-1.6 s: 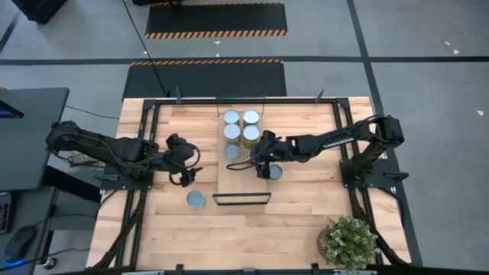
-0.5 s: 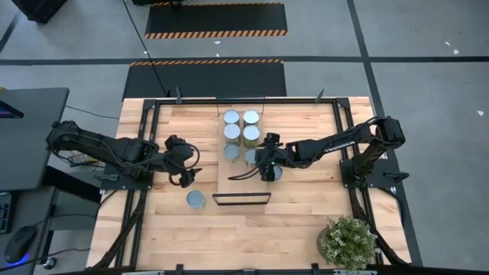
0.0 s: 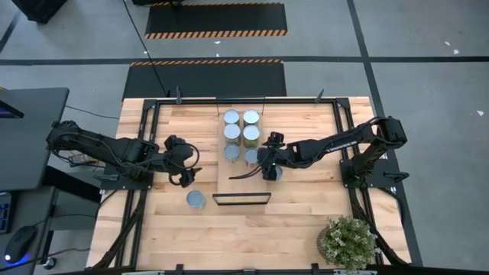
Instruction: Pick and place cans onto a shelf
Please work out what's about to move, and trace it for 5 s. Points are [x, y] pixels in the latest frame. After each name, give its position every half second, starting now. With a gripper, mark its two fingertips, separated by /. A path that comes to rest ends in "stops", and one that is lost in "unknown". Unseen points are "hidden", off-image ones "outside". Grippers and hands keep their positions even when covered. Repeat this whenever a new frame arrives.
teal-labelled can: [274, 173] [274, 173] [274, 173] [274, 173] [274, 171] [274, 168] [271, 167] [267, 168] [269, 164] [264, 169] [260, 173]
robot's left gripper: [194, 150]/[202, 167] [194, 149]/[202, 167] [194, 149]/[202, 167] [194, 149]/[202, 167] [194, 150]/[202, 167] [194, 150]/[202, 168] [193, 150]/[202, 168] [191, 164]/[198, 181] [169, 188]/[177, 204] [167, 202]/[174, 219] [172, 200]/[178, 217]
robot's right gripper: [259, 163]/[263, 146] [265, 162]/[268, 145] [274, 180]/[274, 162] [273, 181]/[272, 163] [273, 181]/[273, 163] [275, 180]/[275, 165] [271, 172]/[272, 157] [270, 176]/[270, 162] [270, 173]/[270, 158] [264, 176]/[264, 161] [260, 180]/[259, 166]

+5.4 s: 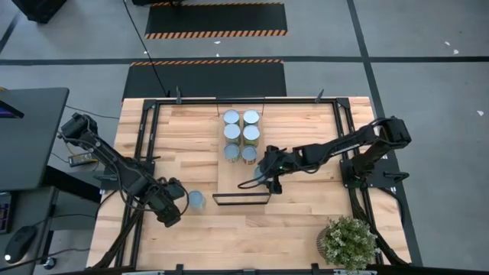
pale green can: [196, 200] [196, 200] [196, 200] [196, 200] [196, 200] [196, 199] [200, 192] [203, 185] [211, 181] [223, 180] [226, 182]
robot's left gripper: [174, 198]/[181, 215] [175, 198]/[181, 215] [176, 196]/[183, 213] [179, 194]/[185, 211] [185, 194]/[191, 211] [195, 193]/[200, 211] [200, 194]/[204, 212] [200, 189]/[203, 201] [215, 167]/[218, 181] [227, 174]/[225, 188] [230, 174]/[228, 188]
robot's right gripper: [259, 182]/[258, 165] [271, 176]/[271, 158] [266, 177]/[267, 159] [263, 174]/[264, 156] stops

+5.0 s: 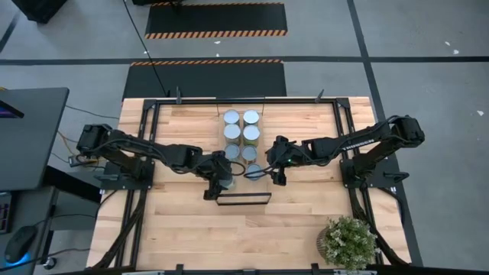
pale green can: [226, 182] [227, 183] [227, 183] [226, 183] [226, 183] [228, 182] [237, 180] [240, 182] [242, 185] stops
robot's left gripper: [230, 174]/[228, 188] [230, 171]/[227, 191] [224, 171]/[221, 189] [218, 165]/[217, 184] [211, 164]/[212, 181] [220, 169]/[219, 184] [230, 170]/[230, 184] [233, 178]/[230, 192] [234, 170]/[233, 185] [235, 179]/[233, 193] [226, 172]/[224, 186]
robot's right gripper: [264, 171]/[265, 154] [264, 171]/[265, 154] [263, 171]/[265, 154] [266, 171]/[267, 153] [266, 171]/[267, 153] [265, 169]/[266, 151] [264, 169]/[265, 151] [264, 169]/[265, 151] [263, 170]/[264, 152] [260, 173]/[259, 155] [251, 178]/[248, 159]

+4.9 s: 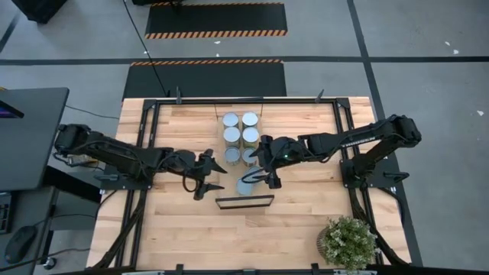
pale green can: [244, 187] [244, 186] [244, 186] [245, 186] [247, 186] [252, 186] [256, 186] stops
robot's left gripper: [227, 173]/[225, 187] [219, 171]/[217, 185] [217, 170]/[215, 184] [209, 168]/[209, 181] [208, 169]/[208, 182] [207, 169]/[208, 182] [207, 169]/[207, 182] [203, 158]/[203, 172] [198, 148]/[199, 162] [189, 141]/[192, 154] [188, 139]/[191, 151]
robot's right gripper: [253, 177]/[250, 158] [244, 185]/[238, 166] [232, 187]/[225, 169] [231, 186]/[225, 167] [237, 187]/[231, 169] [244, 187]/[238, 169] [246, 182]/[241, 163] [257, 175]/[255, 156] [271, 164]/[271, 144] [284, 154]/[284, 136] [297, 150]/[298, 134]

